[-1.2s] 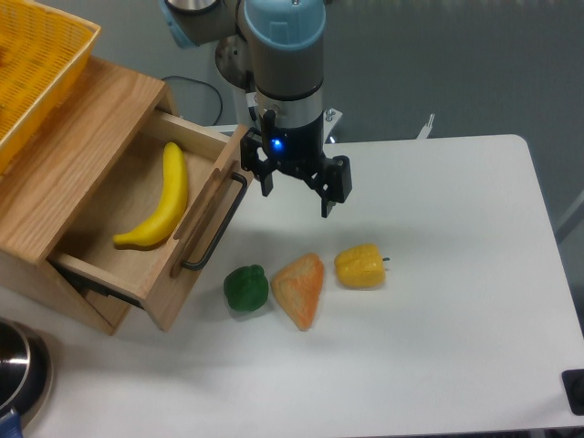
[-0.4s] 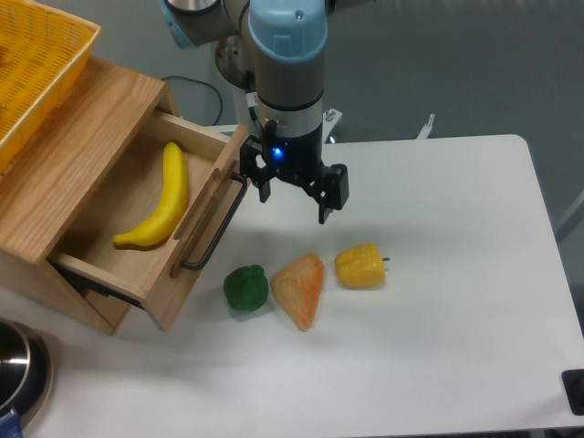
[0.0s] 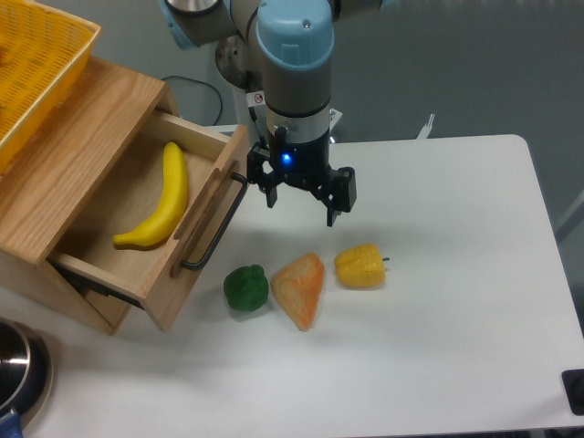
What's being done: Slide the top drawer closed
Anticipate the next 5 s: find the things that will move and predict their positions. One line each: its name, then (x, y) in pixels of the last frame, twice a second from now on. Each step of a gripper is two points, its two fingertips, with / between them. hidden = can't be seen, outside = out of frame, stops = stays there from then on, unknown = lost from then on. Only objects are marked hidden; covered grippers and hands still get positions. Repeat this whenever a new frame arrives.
wooden drawer with black handle: (153, 217) (153, 217) (153, 217) (153, 217) (151, 216) (144, 213) (132, 208) (111, 199) (96, 193) (82, 187) (73, 183)
yellow banana: (162, 203) (162, 203) (162, 203) (162, 203) (159, 202) (154, 200) (143, 195) (122, 187) hidden hidden hidden
gripper: (332, 221)/(277, 205) (309, 240)/(264, 226) (275, 243)/(275, 243) (262, 235)/(262, 235) (250, 226)/(250, 226) (239, 219)/(239, 219) (223, 217)/(223, 217) (200, 213)/(200, 213) (176, 209)/(176, 209) (158, 205)/(158, 205) (146, 203)/(146, 203)

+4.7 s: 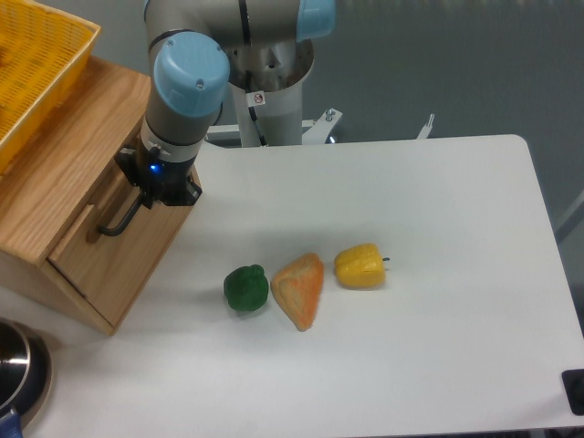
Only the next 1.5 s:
gripper: (154, 204)/(154, 204) (143, 202)/(143, 202) (153, 205)/(153, 205) (264, 235)/(211, 211)

